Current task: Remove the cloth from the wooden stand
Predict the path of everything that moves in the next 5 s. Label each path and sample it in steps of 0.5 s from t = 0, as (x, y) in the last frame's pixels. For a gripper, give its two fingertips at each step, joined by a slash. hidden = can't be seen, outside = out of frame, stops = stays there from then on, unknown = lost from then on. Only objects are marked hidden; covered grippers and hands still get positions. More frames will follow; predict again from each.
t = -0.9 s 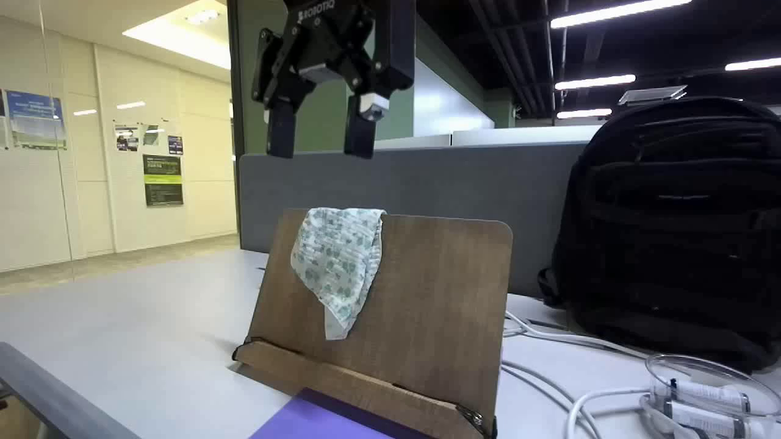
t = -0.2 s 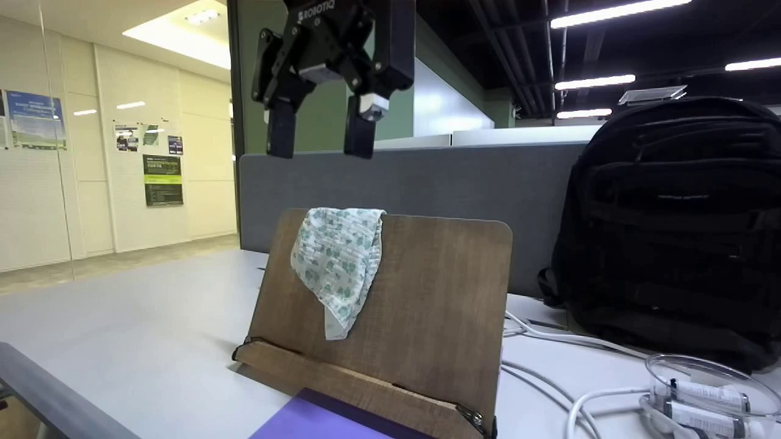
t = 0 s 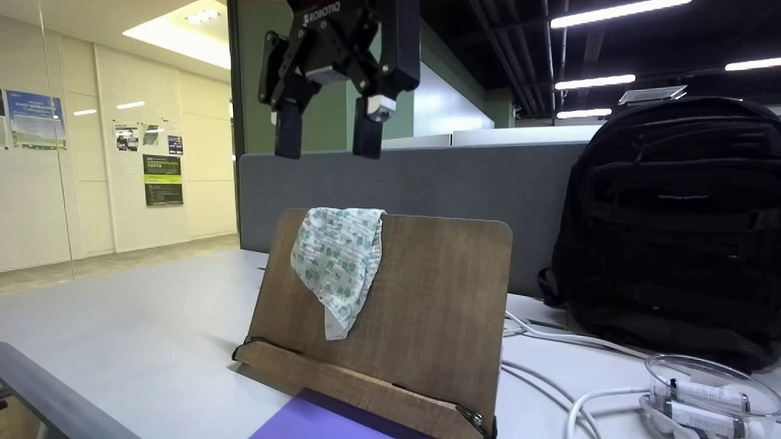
green patterned white cloth: (339, 260) (339, 260) (339, 260) (339, 260) (339, 260) (335, 260) (311, 249) (279, 257) (246, 266) (218, 310) (206, 328)
gripper: (363, 157)/(290, 158) (399, 177)/(330, 180) (409, 196)/(348, 201) (402, 221)/(344, 222) (385, 236)/(350, 236) (362, 241)/(358, 241) (331, 220)/(330, 220) (280, 190)/(279, 190) (245, 233)/(244, 233) (214, 274)/(214, 274) (236, 274)/(214, 272)

